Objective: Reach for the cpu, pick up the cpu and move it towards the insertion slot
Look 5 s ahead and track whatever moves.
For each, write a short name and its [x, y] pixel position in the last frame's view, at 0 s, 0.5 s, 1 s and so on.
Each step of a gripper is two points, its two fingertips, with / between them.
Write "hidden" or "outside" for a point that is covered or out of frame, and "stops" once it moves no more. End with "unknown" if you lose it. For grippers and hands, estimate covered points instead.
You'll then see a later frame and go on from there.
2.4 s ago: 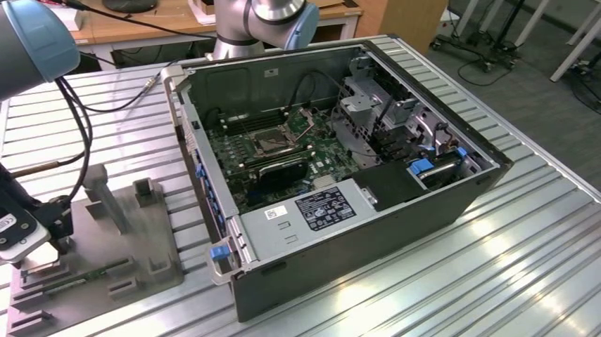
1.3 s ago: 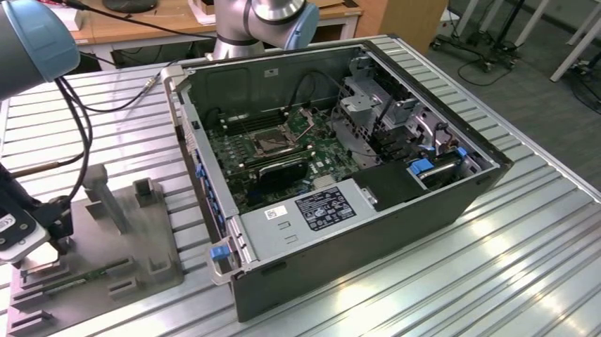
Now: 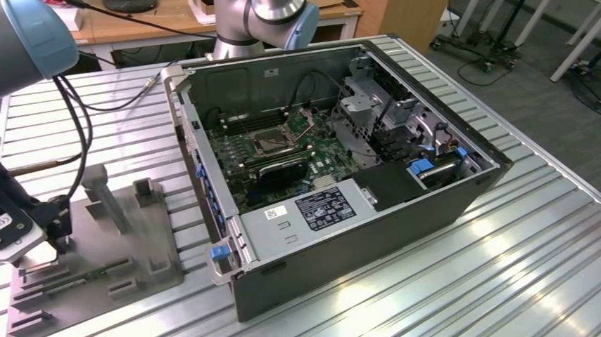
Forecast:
silver square CPU: [38, 255] [37, 254] [36, 253] [35, 252] [35, 252] [32, 249] [30, 248] [29, 247] [28, 246] [26, 243] [23, 241]
gripper: [63, 248]/[27, 259] [62, 247]/[25, 258] [61, 246]/[24, 257] [61, 246]/[24, 257] [60, 246]/[23, 257] [59, 244]/[21, 255] [56, 241]/[18, 252] [56, 241]/[18, 252] [55, 240]/[17, 252] [53, 239]/[15, 250] [51, 236]/[12, 248]

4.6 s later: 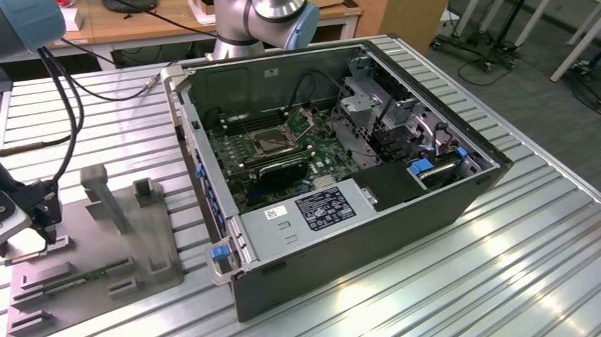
silver square CPU: [25, 242] [23, 240] [20, 238] [17, 235] [14, 232] [12, 230] [9, 227] [7, 224] [4, 222] [2, 220] [1, 217]
gripper: [53, 238]/[14, 249] [51, 236]/[11, 247] [48, 233]/[8, 245] [46, 231]/[5, 242] [43, 229]/[2, 240] [41, 227]/outside [39, 225]/outside [37, 222]/outside [34, 220]/outside [32, 217]/outside [29, 215]/outside

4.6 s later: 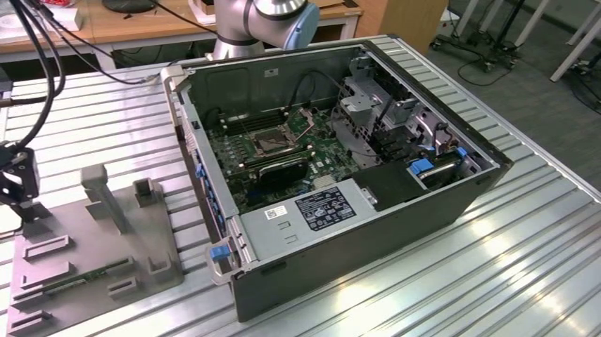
silver square CPU: [2, 219] [1, 216] [0, 213] [0, 210] [0, 208] [0, 207] [0, 206] hidden hidden hidden hidden
gripper: [31, 217]/outside [29, 214]/outside [26, 212]/outside [24, 210]/outside [21, 207]/outside [19, 205]/outside [16, 202]/outside [13, 199]/outside [11, 197]/outside [8, 194]/outside [6, 192]/outside

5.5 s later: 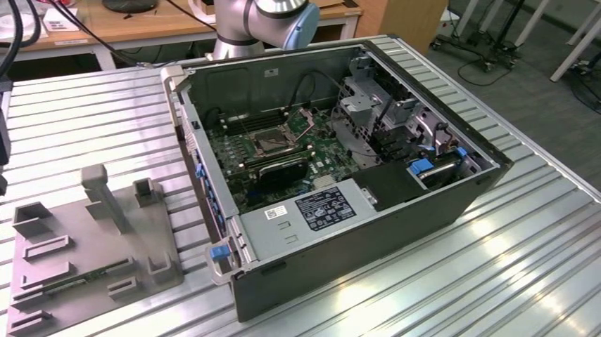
gripper: [3, 189]/outside [1, 187]/outside outside outside outside outside outside outside outside outside outside

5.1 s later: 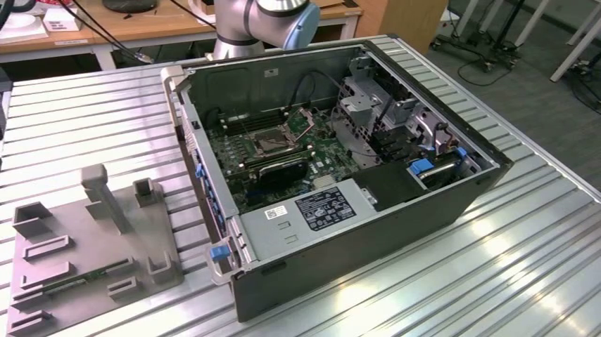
gripper: outside [3, 168]/outside [5, 167]/outside [4, 166]/outside [6, 165]/outside [12, 163]/outside [19, 162]/outside [25, 161]/outside [30, 160]/outside [35, 159]/outside [38, 158]/outside

